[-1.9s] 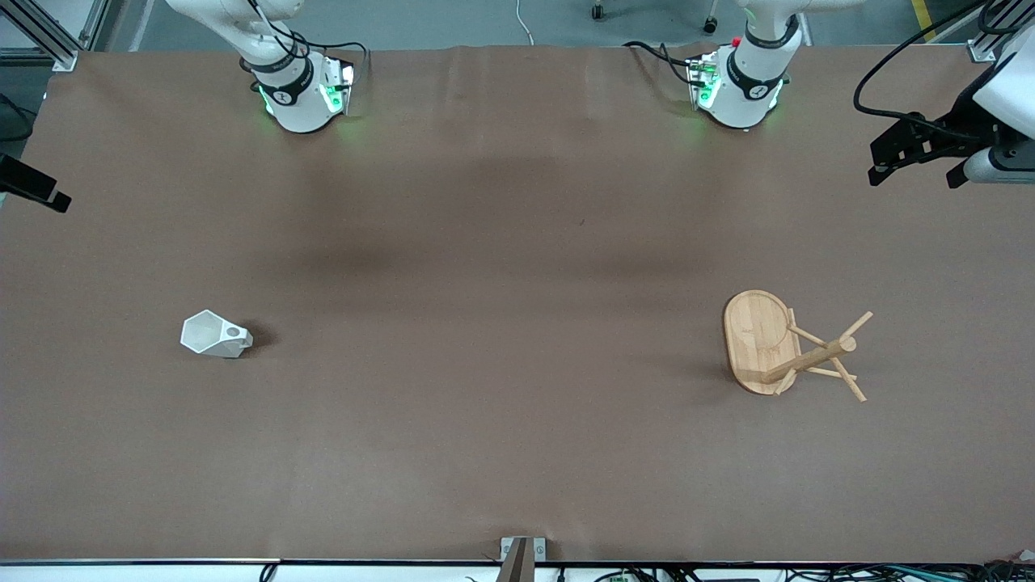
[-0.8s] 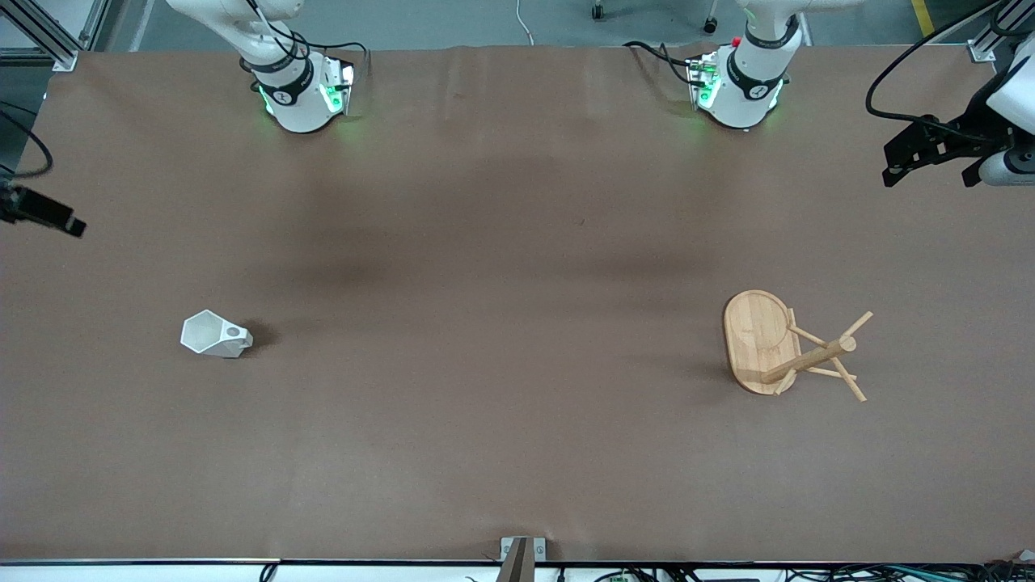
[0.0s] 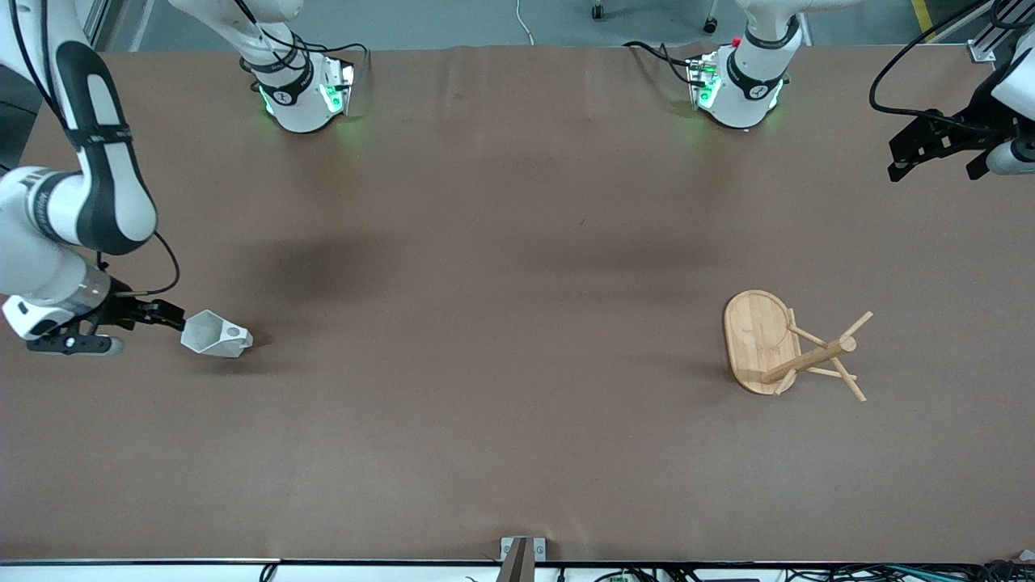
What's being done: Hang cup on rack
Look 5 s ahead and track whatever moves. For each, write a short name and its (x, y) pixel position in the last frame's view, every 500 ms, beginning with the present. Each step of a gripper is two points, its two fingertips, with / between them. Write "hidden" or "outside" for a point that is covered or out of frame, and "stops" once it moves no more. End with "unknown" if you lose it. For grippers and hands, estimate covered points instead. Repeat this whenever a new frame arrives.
white faceted cup: (215, 335) (215, 335) (215, 335) (214, 336) (211, 328) (319, 296) (433, 268) (502, 238) (529, 224) (535, 220) (538, 217)
robot's left gripper: (894, 177)/(966, 174) (893, 177)/(965, 175) (894, 180)/(966, 178) (893, 179)/(966, 177) (894, 179)/(966, 177) (893, 180)/(964, 178) (794, 175)/(863, 185) (687, 124)/(746, 152) (616, 126)/(665, 170) (582, 162)/(618, 216) (561, 165)/(591, 222)
robot's right gripper: (132, 324)/(178, 325) (163, 331)/(201, 332) (181, 336)/(198, 336) (190, 338)/(194, 338) (187, 331)/(189, 331) (294, 302)/(295, 302) (426, 273)/(427, 273) (498, 238)/(498, 238) (522, 228)/(523, 228) (525, 225)/(526, 225) (529, 221)/(529, 221)

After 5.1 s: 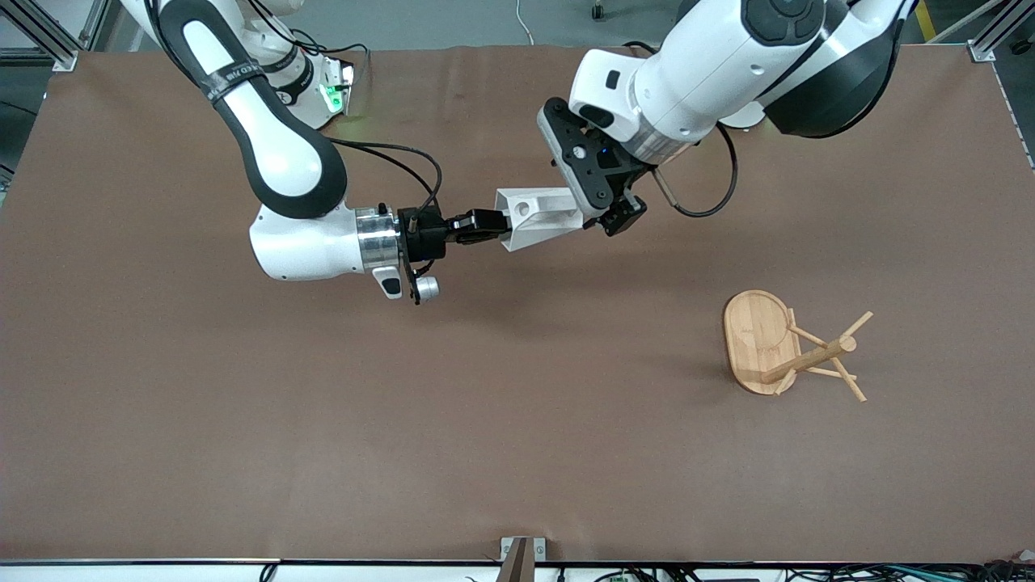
white faceted cup: (539, 217) (539, 216) (540, 216) (539, 220) (539, 227) (542, 240) (603, 268) (670, 299) (702, 313) (720, 316) (743, 321)
robot's left gripper: (558, 166)/(587, 223) (544, 178)/(569, 234) (543, 185)/(567, 238) (544, 191)/(564, 234) (548, 199)/(567, 241) (552, 206)/(574, 247) (610, 234)/(646, 263) (684, 272)/(725, 293) (696, 275)/(736, 294) (714, 279)/(752, 295) (737, 292)/(773, 308)
robot's right gripper: (529, 221)/(529, 221) (529, 221)/(530, 220) (530, 221)/(531, 220) (529, 223)/(530, 222) (517, 226)/(524, 220) (390, 295)/(411, 289) (212, 330)/(252, 328) (108, 269)/(170, 265) (51, 181)/(118, 187) (19, 175)/(88, 183) (13, 184)/(83, 193)

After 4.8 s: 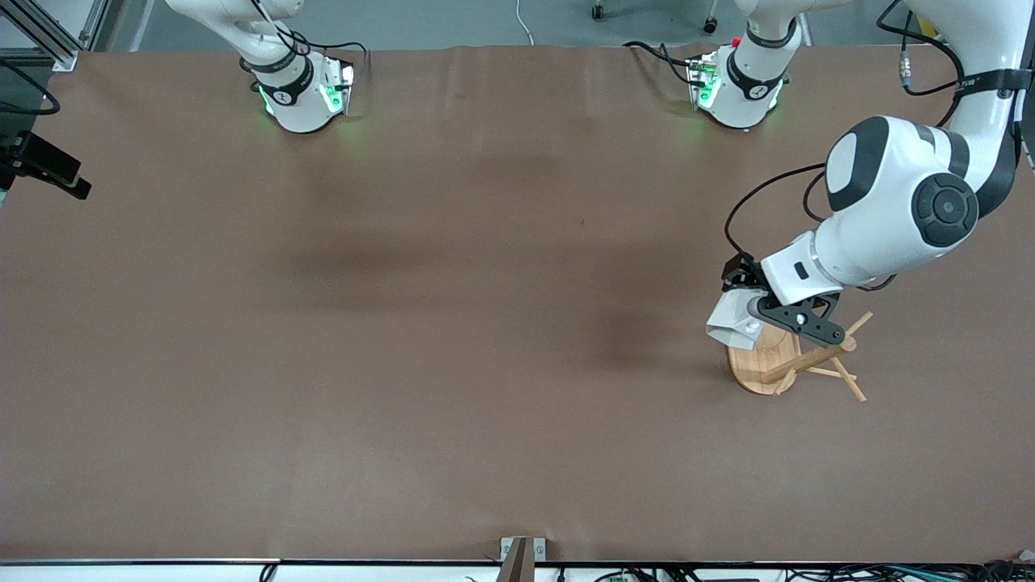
white faceted cup: (737, 318) (750, 324) (762, 328) (774, 330) (782, 338) (797, 370) (792, 357) stops
robot's left gripper: (728, 287)/(765, 302) (746, 295)/(782, 311) (754, 297)/(791, 312) (763, 299)/(799, 313) (767, 303)/(803, 316) (767, 304)/(815, 318) (811, 280)/(864, 292) (897, 242)/(965, 253) (882, 191)/(953, 203) (862, 176)/(934, 187) (870, 170)/(943, 179)
robot's right gripper: (15, 183)/(85, 192) (13, 195)/(83, 204) (16, 199)/(85, 209) (4, 197)/(73, 208) stops

